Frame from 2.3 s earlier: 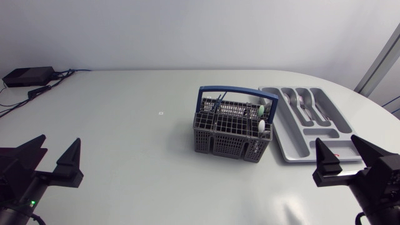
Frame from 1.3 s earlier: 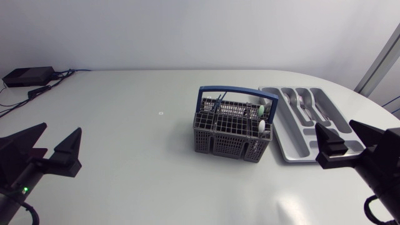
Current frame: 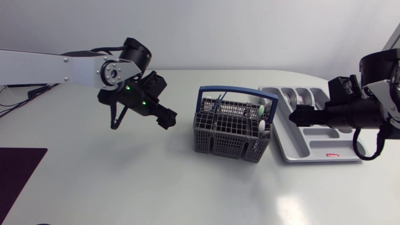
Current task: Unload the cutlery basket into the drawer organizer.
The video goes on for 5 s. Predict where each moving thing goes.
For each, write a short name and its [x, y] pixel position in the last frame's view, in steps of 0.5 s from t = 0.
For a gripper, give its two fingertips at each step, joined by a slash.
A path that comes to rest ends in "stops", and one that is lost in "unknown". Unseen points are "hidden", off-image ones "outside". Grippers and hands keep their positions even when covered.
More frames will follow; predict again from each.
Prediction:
gray cutlery basket with blue handle: [233, 127] [231, 125] [220, 124] [210, 123] [211, 123] [212, 124] [211, 126] [202, 128] [196, 128] stops
small metal spoon: [260, 143] [257, 142] [246, 140] [235, 139] [237, 139] [238, 139] [238, 140] [231, 142] [224, 143] stops
white plastic spoon: [259, 136] [256, 134] [245, 133] [235, 132] [237, 132] [238, 132] [237, 134] [230, 136] [223, 137] stops
robot's left gripper: [158, 117]/[176, 129] [173, 123]/[190, 137] [171, 131]/[188, 147] [145, 105]/[164, 118] [156, 119]/[172, 131] [165, 126]/[169, 128] [173, 135]/[176, 136] [158, 136]/[160, 137] [156, 134]/[158, 135] [137, 108]/[140, 110] [147, 120]/[150, 123]
robot's right gripper: [286, 119]/[313, 120] [267, 126]/[291, 126] [248, 124]/[271, 122] [253, 120]/[278, 117] [252, 126]/[275, 123] [255, 120]/[265, 120] [248, 120]/[252, 120] [235, 125]/[239, 124] [235, 125]/[243, 122] [247, 127]/[268, 119] [248, 130]/[268, 112]

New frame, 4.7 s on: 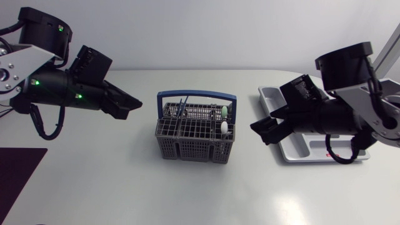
small metal spoon: [224, 143] [224, 143] [224, 143] [224, 143] [224, 143] hidden hidden hidden hidden [226, 130] [236, 103]
robot's left gripper: [140, 108]/[143, 111] [166, 128]/[170, 133] [211, 133]/[216, 140] [222, 130]/[231, 144] [221, 129]/[230, 144] [223, 135]/[228, 144] [223, 133]/[226, 139] [223, 134]/[224, 136] [225, 131]/[225, 132] [221, 103]/[221, 104] [227, 86]/[228, 87]
robot's right gripper: [249, 129]/[270, 116] [249, 135]/[269, 116] [262, 150]/[282, 131] [267, 157]/[287, 138] [268, 156]/[288, 138] [273, 154]/[294, 136] [275, 156]/[296, 139] [276, 156]/[297, 139] [276, 157]/[297, 139] [276, 157]/[297, 139] [276, 151]/[299, 128]

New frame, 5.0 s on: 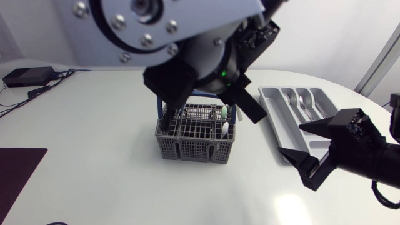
small metal spoon: [236, 103] [246, 122] [247, 121] [248, 120] [248, 120] [250, 125] [286, 144] [318, 157] [332, 152] [336, 147] [332, 150]
robot's left gripper: [227, 86]/[228, 87] [233, 107]/[235, 108] [236, 107]/[237, 108] [236, 107]/[237, 107] [236, 106]/[237, 107] [217, 86]/[241, 97] [204, 77]/[232, 87] [213, 105]/[238, 116] [214, 112]/[238, 122] [215, 113]/[239, 123] [216, 117]/[240, 128]
robot's right gripper: [276, 151]/[299, 128] [260, 143]/[284, 115] [240, 129]/[254, 114] [239, 120]/[243, 116] [241, 116]/[241, 116] [244, 126]/[244, 126] [277, 144]/[277, 143] [305, 158]/[305, 158] [323, 151]/[323, 151] [329, 146]/[329, 146] [324, 152]/[323, 146]

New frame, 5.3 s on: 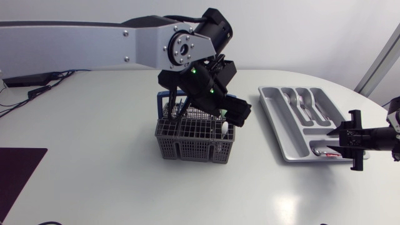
robot's left gripper: [218, 119]/[242, 130] [217, 124]/[238, 133] [223, 130]/[230, 133] [222, 136]/[224, 137] [222, 134]/[224, 136] [224, 133]/[228, 135] [215, 132]/[228, 140] [213, 133]/[226, 141] [215, 131]/[226, 138] [220, 132]/[223, 134] [223, 132]/[224, 133]
robot's right gripper: [326, 147]/[326, 136] [326, 137]/[332, 117] [318, 147]/[327, 123] [315, 152]/[324, 128] [314, 150]/[323, 126] [311, 154]/[320, 130] [310, 156]/[319, 132] [308, 159]/[317, 134] stops

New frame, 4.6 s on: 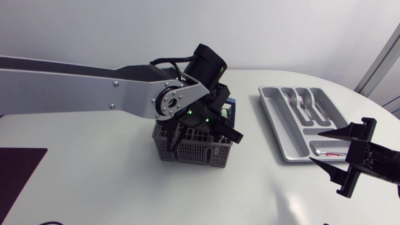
white plastic spoon: hidden hidden hidden hidden [218, 149] [209, 213] [210, 214] [210, 214] [210, 214] hidden hidden
robot's left gripper: [221, 133]/[223, 134] [223, 132]/[224, 133] [222, 127]/[223, 128] [224, 117]/[225, 117] [225, 118]/[226, 119] [219, 121]/[220, 123] [193, 124]/[202, 135] [163, 127]/[177, 143] [148, 155]/[160, 180] [145, 189]/outside [145, 199]/outside
robot's right gripper: [307, 159]/[316, 135] [308, 159]/[317, 135] [308, 159]/[317, 134] [303, 162]/[312, 137] [296, 160]/[301, 132] [283, 165]/[285, 136] [269, 203]/[260, 166] outside/[230, 194] outside/[207, 208] outside/[200, 214] outside/[202, 220]

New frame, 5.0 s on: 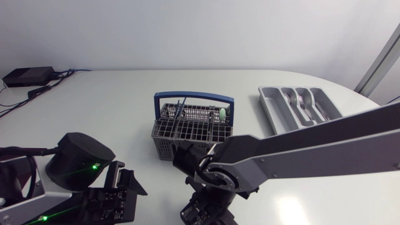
white plastic spoon: hidden hidden [234, 206] [283, 178] [333, 149] stops
robot's left gripper: [145, 199]/outside [146, 196]/outside [150, 183]/[148, 219] [151, 179]/[151, 214] [151, 177]/[152, 212] [151, 177]/[152, 212] [150, 173]/[151, 208] [140, 150]/[150, 180] [144, 146]/[157, 169] [146, 146]/[160, 167] [146, 142]/[160, 161]
robot's right gripper: outside/[202, 220] outside/[210, 224] [238, 209]/[238, 208] [284, 178]/[283, 176] [323, 155]/[323, 154] [330, 150]/[330, 149] [329, 155]/[325, 145] [309, 132]/[307, 107] [250, 117]/[251, 110] [228, 108]/[228, 108] [224, 111]/[224, 111]

